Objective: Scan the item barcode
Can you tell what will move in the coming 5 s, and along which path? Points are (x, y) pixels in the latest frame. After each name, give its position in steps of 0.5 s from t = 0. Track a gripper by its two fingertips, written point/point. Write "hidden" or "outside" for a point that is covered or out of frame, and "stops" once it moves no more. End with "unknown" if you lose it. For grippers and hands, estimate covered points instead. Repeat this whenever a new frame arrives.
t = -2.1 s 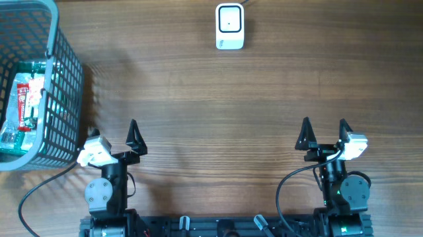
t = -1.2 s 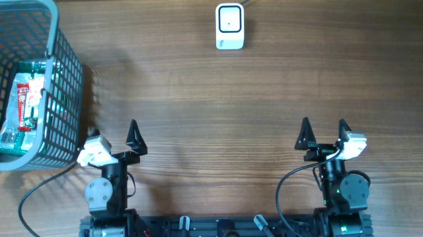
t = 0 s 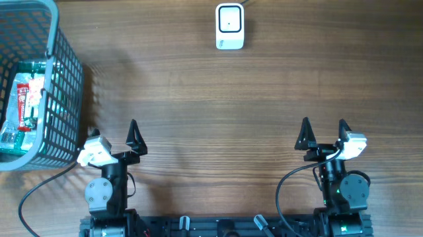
robot's left gripper: (100, 129)/(131, 121) (98, 129)/(133, 122) (85, 126)/(125, 121) (16, 64)/(73, 49) outside outside/(3, 75) (5, 107)/(42, 89) (16, 93)/(53, 84) (24, 96)/(56, 87) (33, 100)/(63, 91) (34, 101)/(64, 92)

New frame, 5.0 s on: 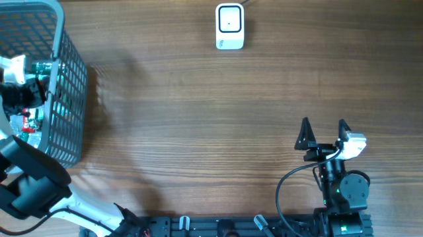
teal and red tissue pack: (40, 96) (40, 96) (38, 91) (30, 74) hidden (79, 52) (180, 78) (221, 92) (235, 105) (238, 108) (238, 108)
robot's left gripper: (34, 101)/(64, 92) (49, 106)/(68, 100) (49, 104)/(65, 99) (2, 74)/(25, 69) outside (77, 69)/(100, 64) (175, 82)/(194, 83) (226, 100)/(242, 107) (229, 109)/(245, 118) (225, 105)/(252, 121) (228, 78)/(259, 95)

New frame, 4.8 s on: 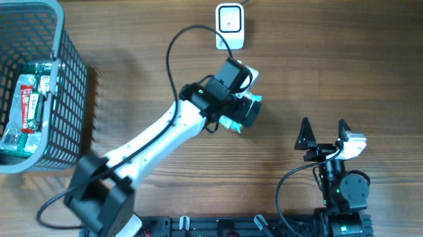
green 3M gloves packet: (32, 110) (32, 110) (32, 110) (32, 110) (32, 110) (32, 110) (32, 110) (32, 110) (32, 111) (34, 115) (36, 118)
robot's left gripper: (229, 93)/(257, 109) (169, 40)/(208, 50) outside/(10, 30) outside/(18, 73) outside/(36, 95) (16, 110)/(49, 102) (19, 108)/(51, 101) (28, 113)/(58, 107) (34, 113)/(48, 110) (38, 110)/(41, 109) outside

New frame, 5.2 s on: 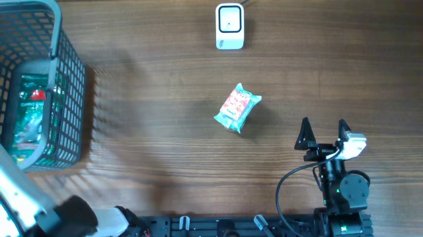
red stick sachet: hidden (50, 53) (180, 84) (192, 101) (183, 91) hidden hidden hidden (36, 112) (29, 103) (18, 89)
small green and white gum pack: hidden hidden (181, 84) (208, 108) stops
green 3M gloves packet: (37, 119) (38, 120) (38, 120) (38, 120) (38, 120) hidden (38, 120) (38, 120) (38, 120) (32, 109) (21, 92)
robot's left gripper: outside (54, 33)/(58, 33) (183, 86)/(186, 85) (192, 106)/(222, 102) (184, 95)/(215, 94) (145, 49)/(183, 51) outside (16, 104)/(49, 89) (43, 120)/(73, 109) (48, 120)/(58, 116) (36, 104)/(36, 103)

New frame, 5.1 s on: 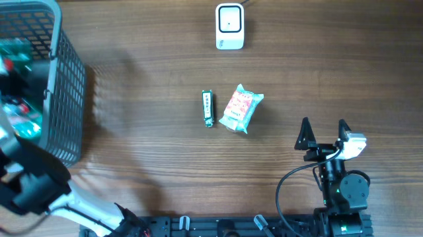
red stick sachet: (15, 86) hidden hidden (175, 71) (192, 81) (183, 86) (188, 84) (191, 78) (188, 60) (186, 58) (185, 56)
green 3M gloves packet: (18, 88) (1, 79) (97, 76) (178, 76) (195, 89) (190, 101) stops
robot's left gripper: (20, 90)/(20, 90) outside (106, 41)/(106, 41) (191, 81)/(191, 81) (196, 91)/(205, 87) (182, 90)/(207, 83) (178, 82)/(204, 79) (205, 83)/(225, 85) (199, 65)/(200, 69) (195, 63)/(192, 68) (194, 61)/(193, 64)
robot's right gripper: (305, 119)/(338, 120) (305, 119)/(338, 120) (305, 119)/(338, 120) (305, 119)/(338, 120) (305, 119)/(338, 120) (305, 119)/(338, 120) (305, 119)/(338, 120) (305, 119)/(338, 120) (305, 118)/(339, 119) (291, 121)/(321, 114) (260, 79)/(271, 63)

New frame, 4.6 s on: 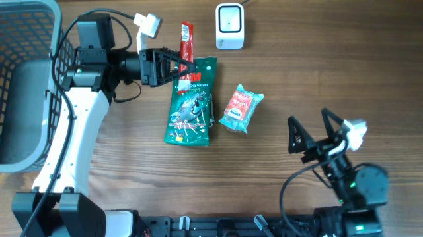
red stick sachet: (186, 58) (184, 56) (196, 62) (206, 66) (206, 63) (204, 67) (192, 86) (181, 105) (176, 113) stops
robot's left gripper: (195, 63)/(192, 67) (194, 60)/(193, 62) (211, 68)/(210, 66) (215, 71)/(213, 68) (214, 70)/(213, 67) (170, 44)/(180, 33) (139, 75)/(161, 59) (127, 87)/(155, 74) (128, 90)/(155, 77) (127, 90)/(155, 78) (133, 89)/(166, 86)
robot's right gripper: (290, 116)/(320, 107) (255, 77)/(259, 67) (212, 99)/(214, 88) (195, 99)/(201, 89) (196, 89)/(197, 89) (198, 92)/(198, 91) (177, 118)/(178, 117) (174, 121)/(185, 117) (172, 121)/(188, 114) (220, 86)/(246, 83) (270, 78)/(304, 80)

